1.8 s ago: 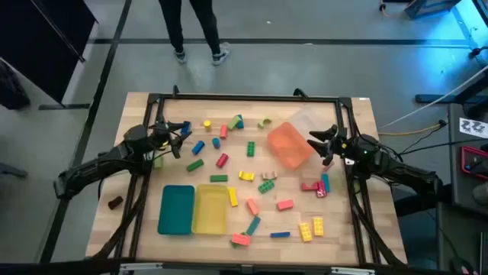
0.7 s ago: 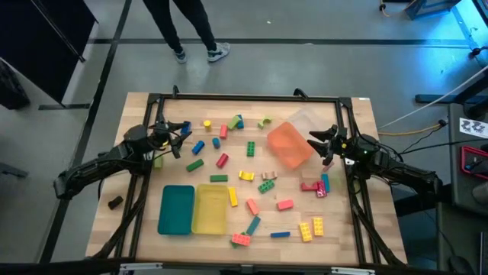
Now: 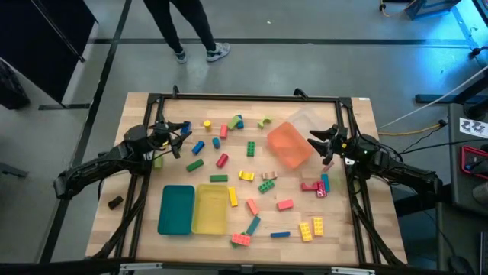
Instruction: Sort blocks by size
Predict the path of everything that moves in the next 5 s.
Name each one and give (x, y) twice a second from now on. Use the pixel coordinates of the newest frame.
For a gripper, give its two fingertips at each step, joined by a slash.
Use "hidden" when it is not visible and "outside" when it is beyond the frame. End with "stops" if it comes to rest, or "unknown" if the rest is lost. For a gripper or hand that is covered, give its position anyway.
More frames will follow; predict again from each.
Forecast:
robot's right gripper: (307, 139)/(310, 132) (314, 138)/(315, 130) (315, 143)/(317, 132) (333, 155)/(334, 144) (337, 162)/(338, 152) (333, 167)/(330, 156) (330, 169)/(327, 158) (330, 169)/(327, 158) (331, 169)/(328, 159) (330, 168)/(329, 164) (338, 163)/(337, 160)

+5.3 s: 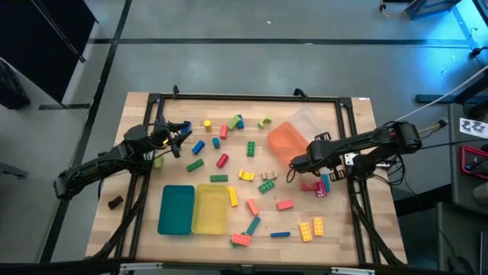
robot's left gripper: (189, 125)/(192, 132) (189, 125)/(192, 132) (189, 125)/(192, 132) (189, 125)/(192, 131) (182, 126)/(186, 132) (184, 128)/(188, 133) (175, 141)/(180, 146) (173, 139)/(178, 144) (172, 140)/(178, 145) stops
robot's right gripper: (333, 157)/(332, 154) (327, 136)/(326, 132) (316, 125)/(316, 121) (315, 128)/(315, 121) stops

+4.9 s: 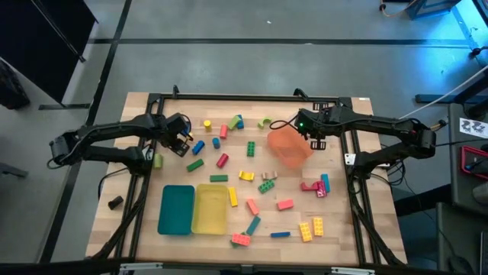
dark green cylinder block: hidden hidden (184, 172) (171, 195) (176, 201) (178, 219) (179, 228) stops
robot's left gripper: (174, 143)/(178, 146) (183, 143)/(186, 145) (180, 169)/(183, 171) (168, 189)/(173, 191) (168, 185)/(175, 189) (161, 164)/(171, 164) (162, 150)/(172, 153) (162, 151)/(170, 156) (161, 154)/(167, 160) (156, 153)/(160, 161) (156, 151)/(159, 160)

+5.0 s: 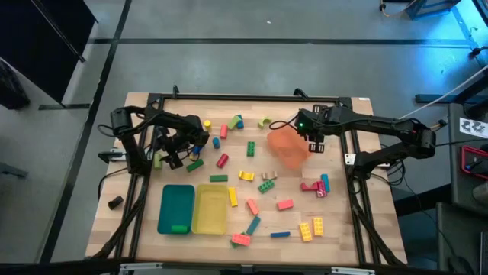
light green cylinder block: (158, 160) (158, 161) (158, 161) (157, 162) (157, 158) (158, 154) (158, 153) hidden hidden (169, 152) (166, 155)
robot's left gripper: (156, 151)/(159, 160) (154, 152)/(156, 160) (156, 152)/(159, 161) (155, 158)/(157, 164) (154, 160)/(155, 163) (163, 155)/(165, 158) (161, 149)/(163, 152) (155, 162)/(157, 165) (161, 158)/(163, 161) (168, 152)/(168, 152) (165, 151)/(166, 158)

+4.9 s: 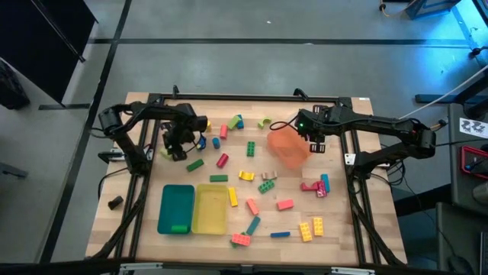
light green cylinder block: (166, 154) (164, 157) (164, 157) (167, 156) (175, 176) (181, 201) (177, 203) stops
robot's left gripper: (166, 149)/(168, 155) (169, 152)/(168, 160) (168, 154)/(167, 159) (169, 151)/(169, 156) (176, 174)/(178, 178) (188, 197)/(190, 203) (187, 190)/(191, 199) (193, 161)/(197, 169) (188, 132)/(193, 138) (192, 119)/(197, 125) (184, 122)/(191, 127)

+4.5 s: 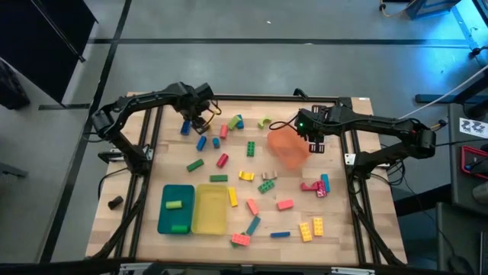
blue rectangular block: (185, 128) (184, 128) (184, 128) (183, 128) hidden hidden hidden hidden hidden (216, 192) (214, 195)
robot's left gripper: (192, 119)/(197, 125) (184, 122)/(191, 127) (183, 129)/(190, 133) (180, 130)/(185, 133) (177, 130)/(180, 131) (189, 157)/(191, 158) (202, 193)/(204, 197) (202, 197)/(205, 202) (210, 196)/(212, 202) (214, 195)/(215, 201) (215, 197)/(216, 204)
robot's right gripper: (312, 134)/(313, 127) (312, 134)/(313, 127) (312, 134)/(313, 127) (312, 134)/(313, 127) (312, 134)/(313, 127) (312, 134)/(313, 127) (312, 134)/(313, 127) (286, 145)/(286, 137) (255, 164)/(253, 156) (230, 176)/(229, 168) (219, 190)/(218, 182)

